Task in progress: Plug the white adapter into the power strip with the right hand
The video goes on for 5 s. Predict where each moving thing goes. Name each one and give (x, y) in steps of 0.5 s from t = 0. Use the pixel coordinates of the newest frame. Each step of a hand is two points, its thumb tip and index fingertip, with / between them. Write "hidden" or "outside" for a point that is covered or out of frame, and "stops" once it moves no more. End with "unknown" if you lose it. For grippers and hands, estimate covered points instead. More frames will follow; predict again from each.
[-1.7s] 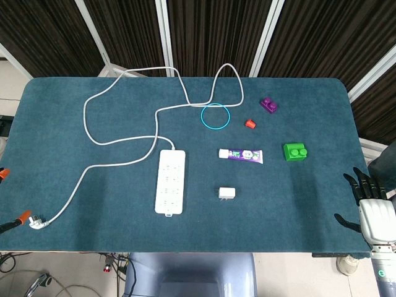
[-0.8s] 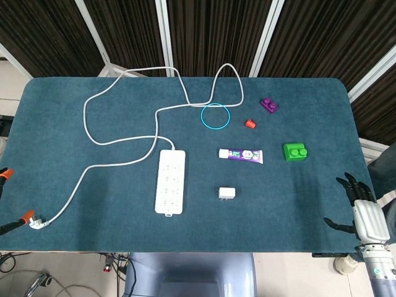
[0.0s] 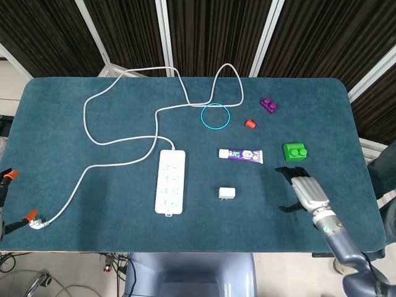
white adapter: (226, 193) (226, 193) (226, 193) (226, 193) (226, 193) (224, 193) (219, 192) (215, 192) stops
right robot hand: (280, 207)/(276, 169) (266, 211)/(262, 180) (264, 222)/(257, 191) (257, 224)/(250, 193) (248, 222)/(242, 192) (242, 221)/(234, 191) (233, 214)/(226, 183) (225, 206)/(219, 174) (222, 202)/(217, 174) (219, 201)/(217, 182) (217, 198)/(217, 186)

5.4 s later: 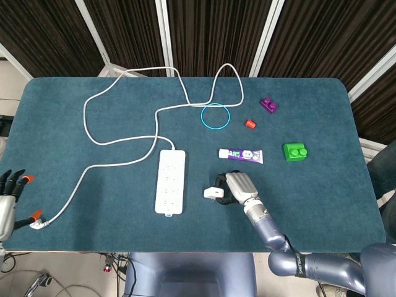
white adapter: (213, 193) (211, 190) (204, 181) (195, 171) (184, 163) (180, 161) stops
left robot hand: (41, 211)/(33, 177) (43, 210)/(37, 177) (41, 209)/(33, 176) (39, 209)/(30, 175) (37, 207)/(27, 174) (37, 207)/(26, 174) (36, 207)/(25, 174) stops
right robot hand: (217, 198)/(216, 187) (213, 195)/(213, 184) (207, 187)/(207, 175) (197, 176)/(197, 163) (186, 168)/(187, 156) (180, 166)/(183, 155) (183, 168)/(185, 156) (183, 170)/(184, 158) stops

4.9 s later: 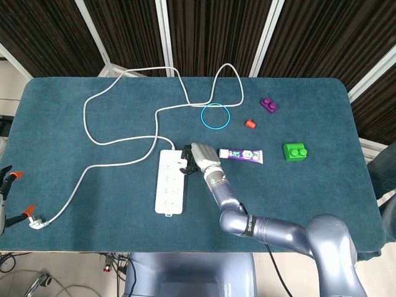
right robot hand: (181, 170)/(182, 158) (179, 170)/(180, 159) (178, 170)/(179, 158) (180, 171)/(182, 159) (179, 171)/(181, 160) (182, 183)/(180, 152) (189, 180)/(187, 142) (199, 176)/(194, 143) (198, 178)/(191, 156) (193, 183)/(185, 164) (189, 184)/(181, 166)

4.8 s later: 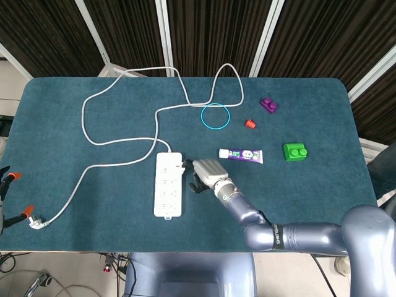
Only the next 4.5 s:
left robot hand: (33, 206)/(20, 174) (31, 205)/(18, 174) (30, 205)/(17, 174) (30, 205)/(17, 174) (29, 205)/(16, 174) (29, 204)/(15, 174) (28, 204)/(14, 174) (27, 204)/(14, 174) (27, 204)/(13, 174) (25, 205)/(10, 174)
right robot hand: (190, 184)/(183, 166) (187, 183)/(179, 166) (184, 184)/(177, 166) (183, 183)/(176, 165) (182, 184)/(174, 166) (180, 184)/(173, 166) (180, 184)/(172, 166) (180, 184)/(172, 166) (181, 173)/(175, 152) (209, 160)/(206, 126)

